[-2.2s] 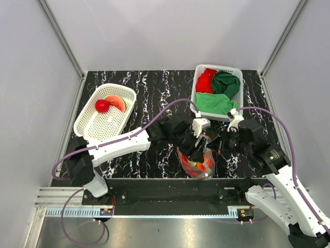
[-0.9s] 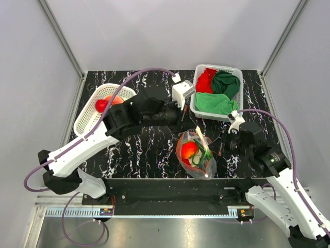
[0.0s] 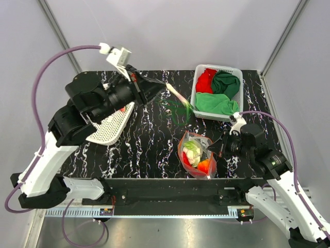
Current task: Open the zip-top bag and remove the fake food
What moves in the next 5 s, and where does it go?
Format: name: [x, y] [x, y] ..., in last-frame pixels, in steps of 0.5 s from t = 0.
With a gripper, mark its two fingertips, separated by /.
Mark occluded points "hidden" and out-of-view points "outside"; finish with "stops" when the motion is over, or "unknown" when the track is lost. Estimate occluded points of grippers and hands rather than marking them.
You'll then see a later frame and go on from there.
clear zip-top bag with orange zipper: [197, 156] [197, 156] [196, 156] [196, 156] [196, 156] [195, 156] [195, 156] [196, 157] [199, 160] [204, 161] [203, 160]
green onion: [177, 105] hidden hidden hidden [108, 115] hidden [107, 116] stops
robot's left gripper: [165, 83]/[165, 83] [115, 79]/[115, 79] [99, 90]/[99, 90] [102, 100]/[108, 99] [94, 114]/[111, 106] [136, 114]/[147, 110] [184, 136]/[188, 138] [194, 150]/[199, 154] [200, 160]/[208, 167] [205, 161]/[216, 171] [198, 163]/[207, 172]
robot's right gripper: [209, 147]/[209, 147] [208, 147]/[208, 147] [206, 148]/[206, 148] [206, 147]/[206, 147] [205, 147]/[205, 147] [204, 147]/[204, 147] [204, 147]/[204, 147] [204, 146]/[204, 146] [212, 148]/[212, 148] [221, 155]/[221, 155] [220, 154]/[220, 154]

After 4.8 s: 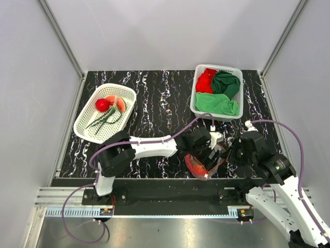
clear zip-top bag with orange zipper: [205, 161] [202, 160] [196, 155] [195, 152] [195, 152] [195, 152] [195, 152] [195, 152] [195, 152] [194, 154] [193, 155]
orange-red tomato: [200, 168] hidden [197, 145] [171, 115] [121, 112] [107, 122] [105, 134] hidden [108, 133] stops
red chili pepper: [193, 167] [189, 166] [185, 161] stops
robot's left gripper: [205, 161]/[215, 170] [195, 161]/[202, 169] [201, 139]/[210, 147] [174, 115]/[184, 123] [111, 106]/[123, 104] [98, 129]/[107, 124] [96, 131]/[111, 123] [155, 126]/[165, 126] [195, 144]/[198, 146] [186, 143]/[198, 151] [181, 140]/[196, 149]
robot's right gripper: [222, 156]/[222, 156] [218, 153]/[218, 153] [210, 150]/[210, 150] [209, 147]/[209, 147] [208, 146]/[208, 146] [210, 145]/[210, 145] [209, 146]/[209, 146] [208, 145]/[208, 145] stops

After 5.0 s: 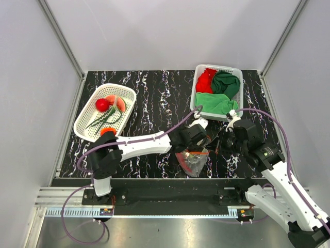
clear zip-top bag with orange zipper: [193, 155] [193, 153] [196, 150] [199, 148] [199, 154] [201, 156] [203, 155] stops
white and green cauliflower: [194, 149] [196, 147] [199, 144] [201, 143] [198, 155] [199, 148] [182, 125] [137, 106] [107, 116] [99, 128] [97, 129]
red chili pepper: [184, 163] [184, 162] [186, 159] [191, 157] [194, 162] [196, 164] [198, 164] [199, 164] [199, 164] [199, 164] [201, 162]
robot's left gripper: [181, 140]/[197, 149] [187, 141]/[195, 146] [190, 143]/[191, 144] [197, 144]/[199, 145] [192, 157]/[195, 159] [193, 146]/[195, 148] [181, 131]/[184, 133] [132, 101]/[135, 101] [96, 119]/[99, 117] [88, 123]/[103, 113] [138, 115]/[152, 113]
robot's right gripper: [207, 147]/[207, 147] [207, 148]/[207, 148] [208, 148]/[208, 148] [210, 146]/[210, 146] [215, 144]/[215, 144] [208, 145]/[208, 145] [212, 147]/[212, 147] stops

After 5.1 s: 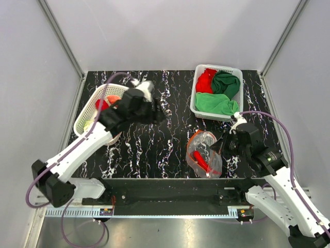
clear zip-top bag with orange zipper: [204, 154] [203, 154] [197, 154] [194, 155] [194, 156] [194, 156] [194, 152] [192, 152] [195, 155] [188, 152] [175, 149]
red chili pepper: [202, 162] [201, 162] [197, 162] [192, 162] [191, 160] [192, 157] [193, 151] [197, 156] [205, 163] [197, 158] [181, 152]
robot's left gripper: [154, 116]/[165, 117] [202, 146]/[206, 149] [197, 148]/[202, 150] [186, 155]/[192, 157] [184, 156]/[192, 158] [187, 155]/[190, 156] [193, 154]/[196, 155] [189, 148]/[194, 150] [190, 152]/[194, 153] [188, 148]/[192, 149] [176, 139]/[182, 140]
robot's right gripper: [211, 147]/[211, 147] [212, 147]/[212, 147] [203, 142]/[203, 142] [201, 143]/[201, 143] [202, 146]/[202, 146] [203, 149]/[203, 149] [205, 153]/[205, 153] [207, 151]/[207, 151] [206, 152]/[206, 152] [201, 149]/[201, 149] [191, 142]/[191, 142]

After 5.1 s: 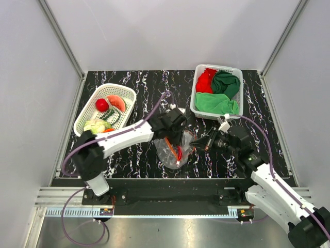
clear zip-top bag with orange zipper: [174, 148] [177, 151] [175, 148] [177, 149] [177, 148] [179, 145] [180, 146] [182, 145] [189, 145] [189, 148] [192, 148]
red chili pepper: [179, 151] [183, 148] [178, 147] [176, 146] [177, 148] [179, 145] [177, 147] [171, 144] [179, 147] [179, 151] [176, 152]
robot's left gripper: [175, 143]/[181, 144] [176, 148]/[179, 148] [176, 133]/[190, 137] [162, 127]/[177, 130] [168, 140]/[168, 140] [174, 134]/[174, 134] [176, 135]/[176, 135] [184, 135]/[184, 135] [196, 134]/[196, 134] [165, 135]/[174, 134] [162, 152]/[171, 151]
robot's right gripper: [191, 143]/[191, 143] [195, 148]/[195, 148] [194, 143]/[194, 143] [195, 146]/[195, 146] [196, 146]/[196, 146] [193, 130]/[202, 131] [187, 135]/[188, 135] [183, 143]/[184, 144] [185, 146]/[185, 146] [186, 148]/[186, 148] [184, 152]/[184, 152]

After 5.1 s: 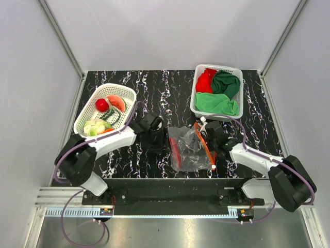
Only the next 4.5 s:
clear zip-top bag with orange zipper: [192, 148] [191, 149] [192, 149] [193, 150] [194, 149] [194, 149] [194, 148] [193, 143] [194, 139] [194, 140]
red chili pepper: [176, 152] [178, 151] [183, 152] [188, 151] [186, 153] [186, 153] [188, 149] [187, 143] [187, 137] [189, 137]
robot's left gripper: [162, 153]/[172, 151] [167, 154]/[175, 153] [175, 155]/[179, 154] [177, 156]/[179, 155] [177, 156]/[179, 155] [179, 156]/[181, 156] [164, 154]/[175, 156] [167, 149]/[179, 155] [179, 150]/[179, 150] [176, 148]/[176, 148]
robot's right gripper: [184, 152]/[184, 152] [182, 154]/[183, 154] [180, 153]/[182, 154] [183, 155]/[187, 156] [184, 154]/[189, 155] [182, 155]/[186, 156] [187, 151]/[189, 151] [185, 146]/[187, 147] [186, 142]/[188, 143] [194, 150]/[194, 150]

